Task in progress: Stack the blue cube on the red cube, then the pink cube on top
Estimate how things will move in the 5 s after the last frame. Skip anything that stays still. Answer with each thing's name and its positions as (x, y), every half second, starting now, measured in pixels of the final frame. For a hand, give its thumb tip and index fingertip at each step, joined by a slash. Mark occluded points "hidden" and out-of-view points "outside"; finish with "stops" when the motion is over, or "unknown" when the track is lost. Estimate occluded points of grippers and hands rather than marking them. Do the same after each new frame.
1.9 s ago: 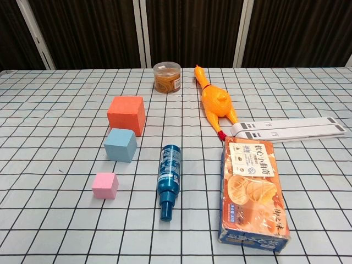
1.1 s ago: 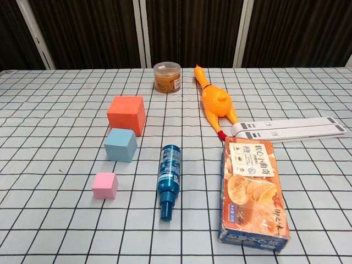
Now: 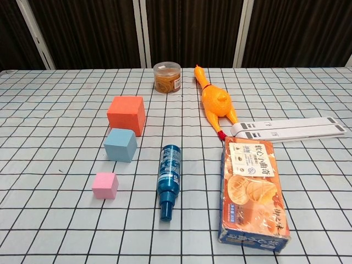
red cube: (127, 116) (127, 116) (127, 116) (127, 116) (127, 116) (127, 116) (126, 116) (125, 117) (121, 116) (117, 114) (123, 117)
robot hand: outside (13, 98)/(35, 65) (53, 122)/(76, 83) (80, 135)/(99, 102) (93, 146)/(112, 115) (98, 146)/(115, 117) (103, 149)/(121, 120) (103, 152)/(122, 123) (93, 157)/(111, 126) (84, 154)/(102, 125) (86, 151)/(104, 124)

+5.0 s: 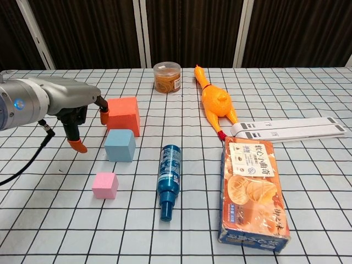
robot hand: (86, 151)/(104, 124) (84, 152)/(101, 125) (84, 151)/(100, 125) (81, 147)/(99, 121) (91, 154)/(110, 126) (96, 155)/(117, 125) (99, 155)/(118, 126) (103, 158)/(121, 129) (108, 157)/(123, 131) (112, 153)/(125, 131) (114, 152)/(126, 129)

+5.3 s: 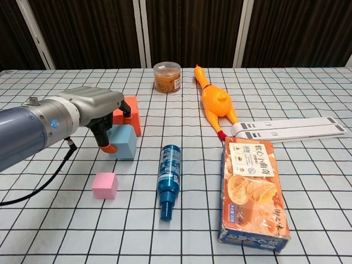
blue cube: (121, 141) (115, 115) (103, 91) (101, 86) (101, 85) (102, 86) (105, 90) (107, 93) (107, 92) (111, 93) (113, 93)
robot hand: (116, 151)/(127, 128) (111, 125)/(118, 99) (102, 101)/(102, 74) (98, 96)/(101, 71) (98, 93)/(102, 71) (100, 92)/(104, 72) (103, 96)/(107, 77) (105, 99)/(109, 79) (106, 99)/(110, 80) (109, 99)/(113, 80) (111, 100)/(115, 81)

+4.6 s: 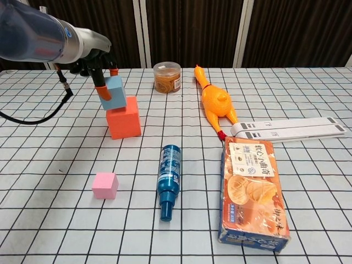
robot hand: (110, 100)/(114, 80) (111, 100)/(115, 81) (110, 100)/(115, 81) (112, 101)/(116, 82) (113, 101)/(117, 82) (111, 101)/(116, 81) (112, 100)/(116, 81) (112, 98)/(117, 81) (113, 95)/(118, 79) (114, 92)/(120, 76) (113, 96)/(120, 77)

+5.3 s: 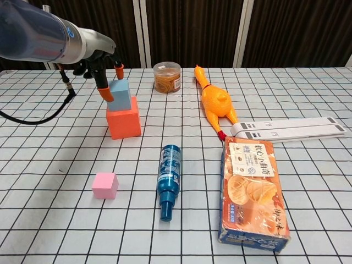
blue cube: (118, 96) (111, 96) (113, 95) stops
robot hand: (113, 101)/(120, 79) (102, 102)/(109, 82) (105, 98)/(111, 77) (102, 93)/(108, 70) (97, 95)/(102, 74) (97, 101)/(101, 79) (99, 103)/(103, 80) (106, 106)/(110, 81) (113, 109)/(117, 84) (117, 107)/(121, 84) (117, 103)/(121, 83)

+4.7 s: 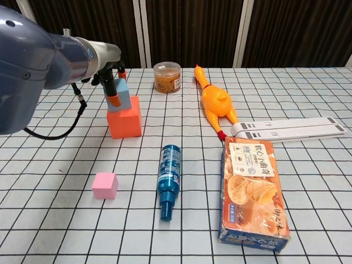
robot hand: (119, 106)/(123, 82) (116, 101)/(119, 83) (118, 100)/(120, 82) (120, 100)/(122, 82) (124, 103)/(126, 85) (120, 99)/(124, 80) (115, 101)/(123, 74) (103, 76)/(115, 43) (100, 114)/(119, 79) (93, 150)/(114, 117) (88, 179)/(105, 149)

